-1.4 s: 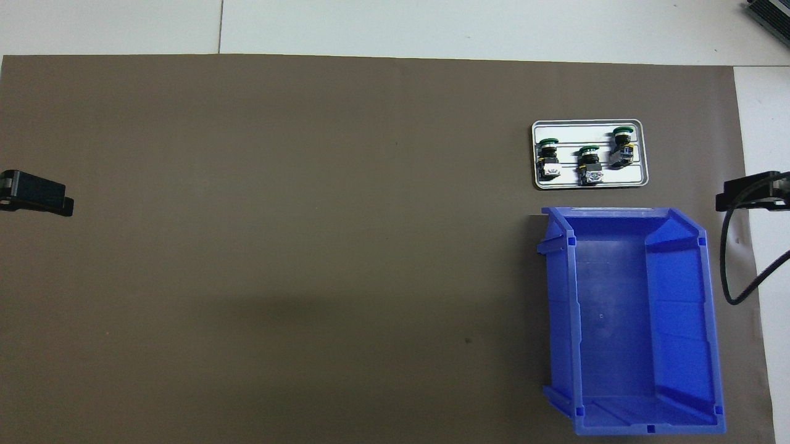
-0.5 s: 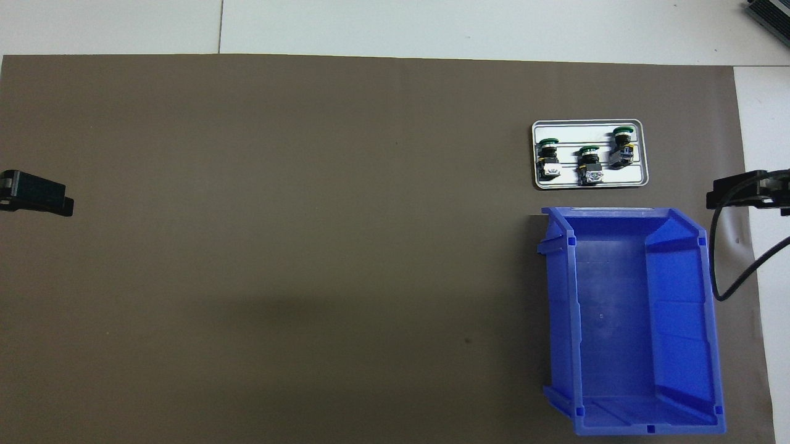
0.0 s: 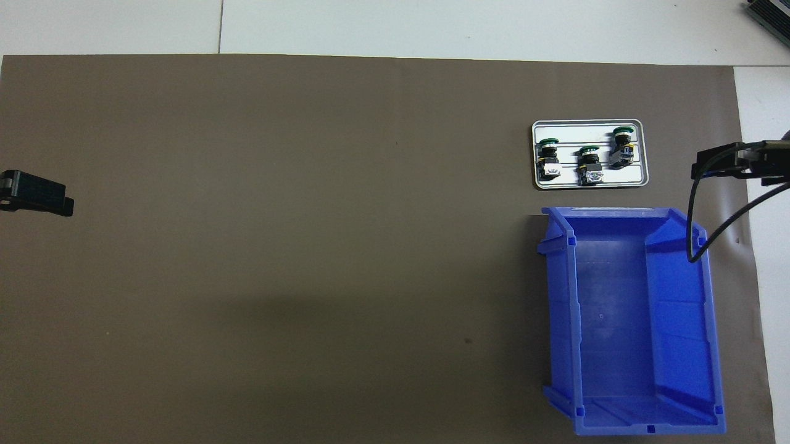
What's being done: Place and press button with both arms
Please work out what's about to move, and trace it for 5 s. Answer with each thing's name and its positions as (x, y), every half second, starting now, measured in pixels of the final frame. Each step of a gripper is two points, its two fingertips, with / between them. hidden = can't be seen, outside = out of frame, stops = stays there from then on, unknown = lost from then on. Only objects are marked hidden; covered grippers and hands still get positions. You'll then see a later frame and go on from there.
green-capped push button: (590, 165) (590, 165) (590, 165) (590, 165) (590, 165) (594, 158) (600, 136) hidden hidden hidden hidden
robot's right gripper: (747, 161)/(684, 156) (679, 126)/(627, 125) (622, 140)/(578, 141) (613, 163)/(571, 163) (602, 170)/(577, 170) (601, 163)/(582, 163) (609, 130)/(589, 121) (491, 137)/(480, 116) (390, 178)/(388, 155) (358, 218)/(359, 198) (356, 250)/(357, 231)

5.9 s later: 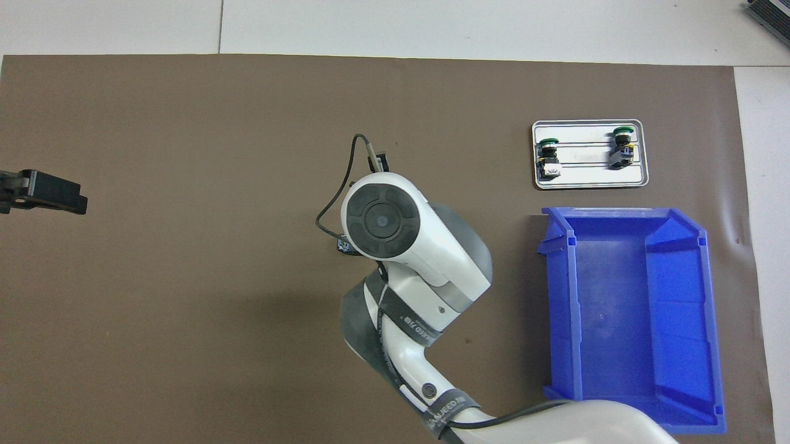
green-capped push button: (358, 244) (358, 244) (358, 244) (358, 244) (358, 244) hidden hidden hidden hidden hidden (362, 210)
robot's left gripper: (77, 204)/(4, 203) (162, 197)/(101, 172) (235, 235)/(197, 190) (310, 250)/(289, 202) (358, 261)/(345, 215) (384, 275)/(375, 231) (378, 267)/(369, 226) (381, 256)/(375, 226) (380, 243)/(377, 224) (377, 226)/(371, 209) (375, 212)/(369, 195)
robot's right gripper: (398, 220)/(387, 171) (536, 176)/(502, 131) (684, 182)/(626, 153) (765, 197)/(695, 188) (759, 201)/(690, 193) (775, 216)/(702, 207) (772, 214)/(699, 206) (772, 214)/(699, 206) (772, 214)/(699, 206) (768, 219)/(696, 211) (768, 222)/(697, 213)

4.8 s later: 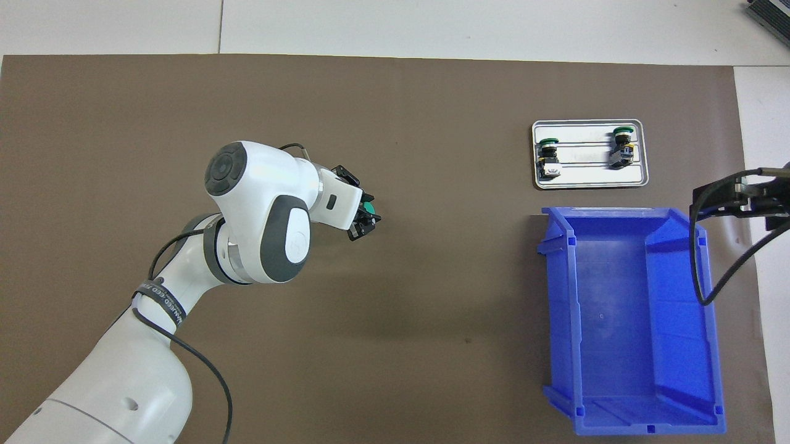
green-capped push button: (363, 211) (360, 208) (364, 208) (364, 210) (356, 215) (350, 221) (343, 227) stops
robot's left gripper: (375, 214)/(368, 196) (371, 213)/(365, 196) (373, 212)/(366, 196) (376, 210)/(369, 192) (357, 216)/(351, 198) (347, 224)/(341, 206) (340, 232)/(330, 200) (324, 216)/(313, 187) (297, 203)/(283, 184) (278, 195)/(270, 191) (274, 193)/(273, 193)

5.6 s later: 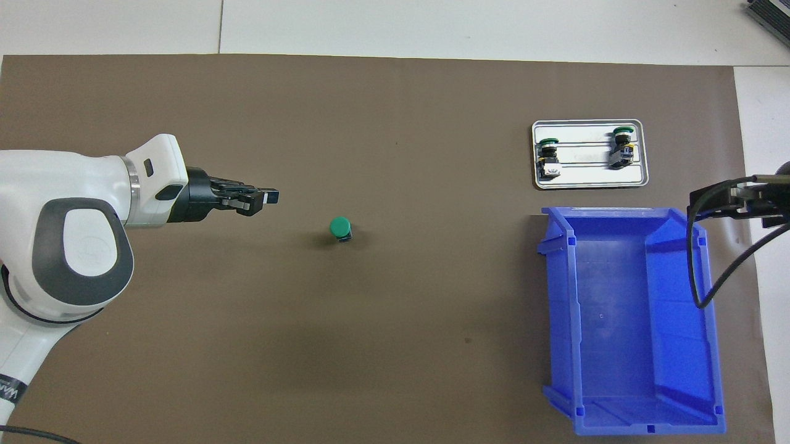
robot's left gripper: (274, 194)/(273, 193) (276, 196)/(273, 195) (276, 196)/(273, 195) (283, 195)/(280, 195) (301, 202)/(297, 203) (326, 215)/(325, 215) (339, 217)/(339, 217) (343, 215)/(342, 215) (343, 215)/(342, 215) (334, 220)/(322, 220) (251, 205)/(201, 199)
robot's right gripper: (764, 219)/(693, 214) (763, 220)/(693, 214) (763, 220)/(693, 215) (763, 220)/(693, 215) (764, 220)/(693, 215) (764, 221)/(693, 215) (764, 221)/(693, 216) (764, 221)/(693, 216) (763, 222)/(692, 216) (762, 221)/(692, 216) (739, 208)/(669, 205)

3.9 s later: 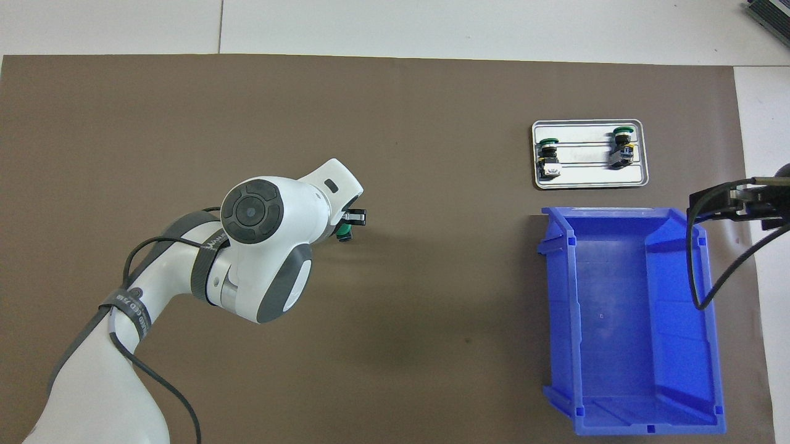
robot's left gripper: (343, 214)/(343, 214) (337, 221)/(334, 221) (279, 209)/(236, 205) (155, 190)/(96, 186) (84, 189)/(11, 185) (94, 207)/(24, 203) stops
robot's right gripper: (763, 222)/(692, 216) (763, 222)/(692, 217) (751, 211)/(681, 208) (620, 198)/(555, 194) (460, 209)/(405, 197) (377, 215)/(329, 205) (363, 216)/(318, 210) (361, 227)/(318, 223) (360, 233)/(322, 230) (356, 233)/(327, 230) (352, 231)/(328, 229)

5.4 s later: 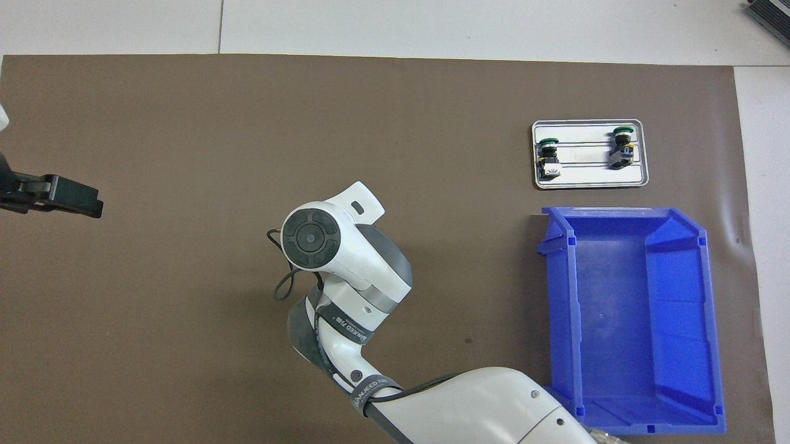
robot's right gripper: (351, 230)/(335, 228) (382, 199)/(365, 196) (519, 169)/(498, 168) (625, 225)/(604, 225) (637, 262)/(619, 263) (628, 262)/(611, 262) (625, 262)/(605, 263) (647, 237)/(598, 237) (695, 211)/(636, 208) outside/(720, 197) (785, 203)/(715, 196)

